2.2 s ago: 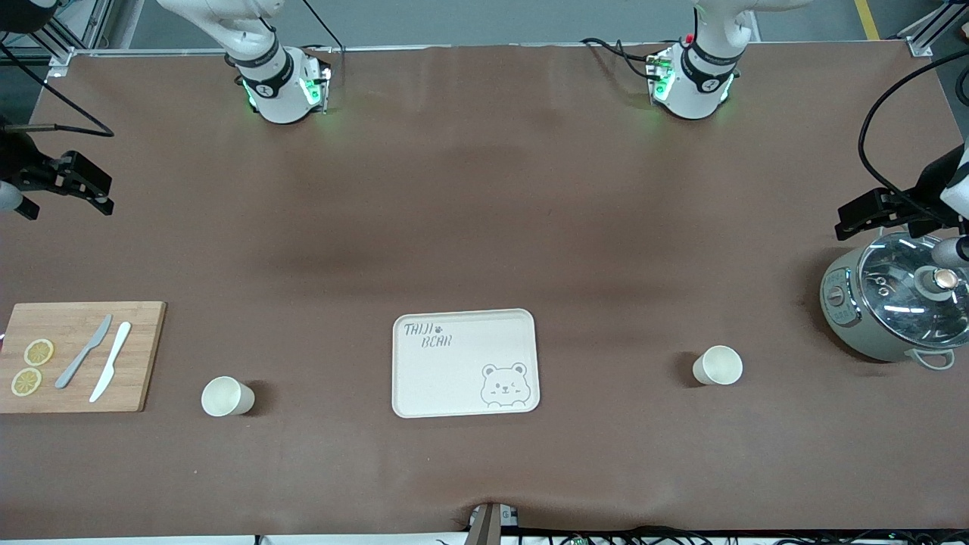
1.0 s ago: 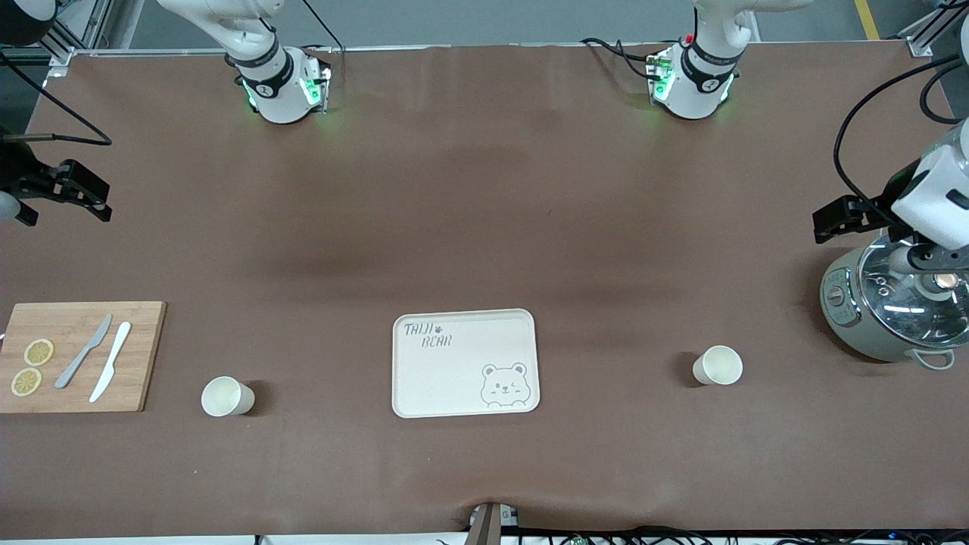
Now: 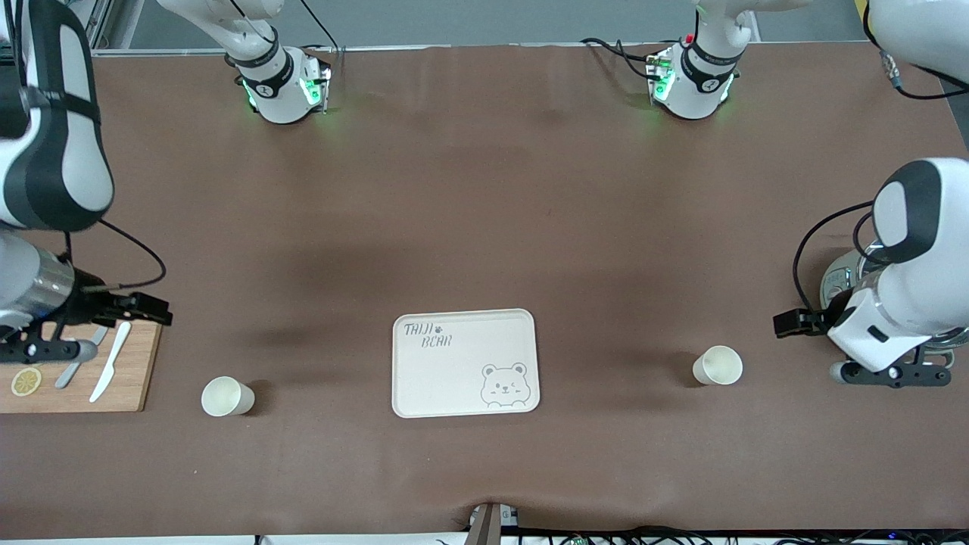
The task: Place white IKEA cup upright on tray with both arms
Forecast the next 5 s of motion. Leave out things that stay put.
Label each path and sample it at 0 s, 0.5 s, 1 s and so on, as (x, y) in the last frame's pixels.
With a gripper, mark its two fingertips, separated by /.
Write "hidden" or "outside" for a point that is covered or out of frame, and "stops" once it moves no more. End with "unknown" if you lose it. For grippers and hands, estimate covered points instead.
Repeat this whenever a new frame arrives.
white cup: (227, 397) (227, 397) (227, 397) (227, 397) (227, 397) (227, 397) (228, 395) (229, 393) (230, 391) (235, 389) (283, 387)
white cup: (718, 365) (718, 365) (718, 365) (718, 365) (718, 365) (718, 365) (692, 362) (656, 358) (620, 353) (583, 353) (543, 352)
robot's left gripper: (780, 333)/(836, 334) (756, 360)/(806, 362) (734, 365)/(780, 367) (713, 363)/(756, 364) (716, 364)/(744, 366) (729, 367)/(731, 367) (724, 371)/(725, 371) (691, 367)/(692, 367) (633, 353)/(635, 352) (597, 351)/(599, 351) (555, 349)/(556, 349)
robot's right gripper: (115, 321)/(167, 318) (147, 355)/(193, 354) (160, 372)/(203, 373) (167, 383)/(209, 384) (177, 386)/(218, 387) (186, 389)/(225, 390) (190, 389)/(229, 390) (209, 391)/(224, 391) (218, 391)/(219, 391) (219, 389)/(221, 389) (268, 384)/(270, 384)

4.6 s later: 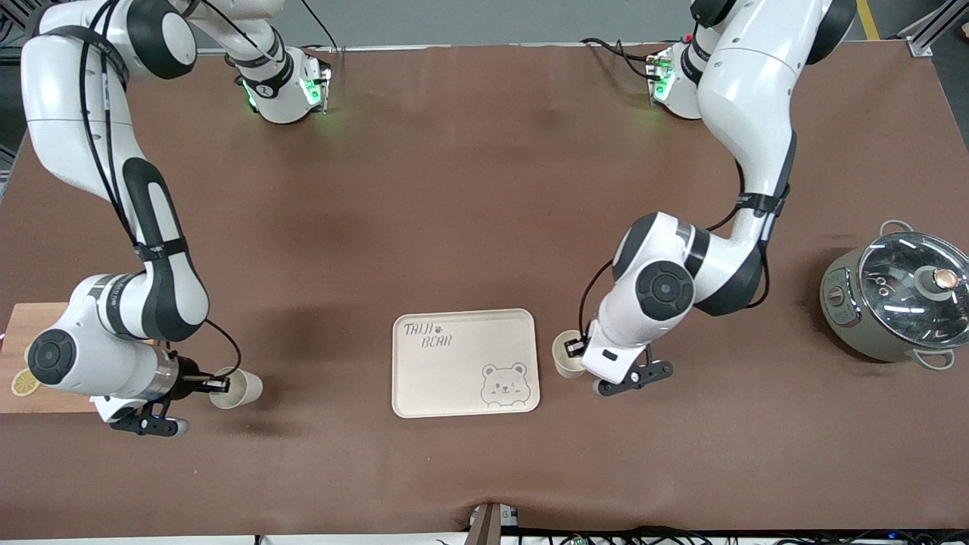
white cup: (236, 389) (301, 386) (366, 368) (396, 365) (421, 362) stops
white cup: (572, 353) (531, 351) (516, 345) stops
robot's left gripper: (586, 351)/(588, 350) (545, 348)/(546, 348) (528, 341)/(529, 340) (525, 337)/(527, 337) (516, 344)/(537, 333) (519, 347)/(556, 329) (551, 347)/(593, 333) (600, 342)/(647, 336) (669, 330)/(721, 329) (730, 310)/(785, 311) (773, 274)/(831, 274)
robot's right gripper: (224, 387)/(226, 387) (289, 380)/(290, 381) (355, 361)/(356, 362) (397, 355)/(399, 356) (411, 357)/(413, 358) (413, 359)/(415, 360) (397, 355)/(424, 368) (376, 331)/(416, 350) (317, 226)/(368, 245) (198, 161)/(252, 170) (82, 161)/(139, 165)

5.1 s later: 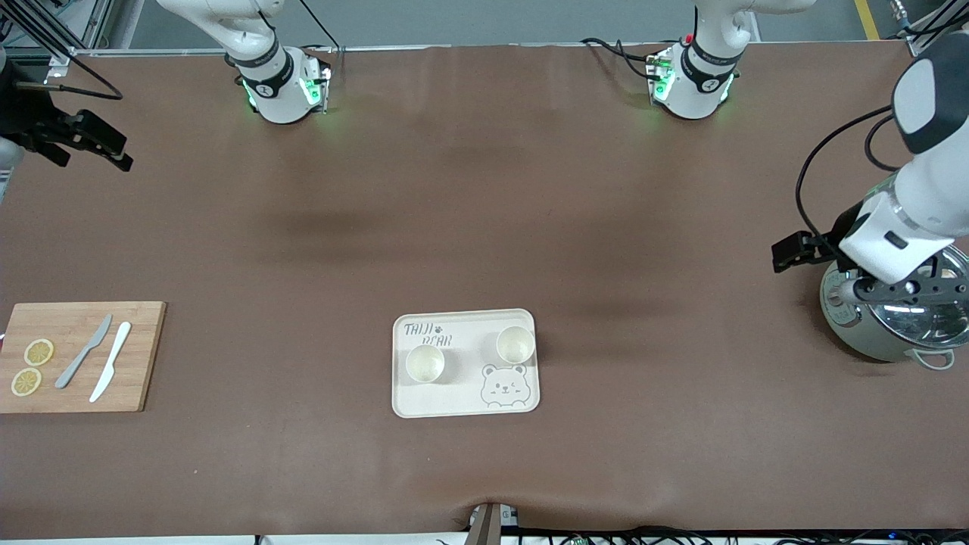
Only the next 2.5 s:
robot's left gripper: (776, 268)/(835, 268) (811, 249)/(873, 247) (825, 237)/(890, 235) (827, 230)/(893, 229) (835, 221)/(903, 219) (835, 220)/(903, 219)
robot's right gripper: (73, 163)/(131, 167) (63, 165)/(123, 170) (54, 173)/(114, 177) (55, 183)/(116, 184) (58, 186)/(119, 187) (62, 190)/(122, 190)

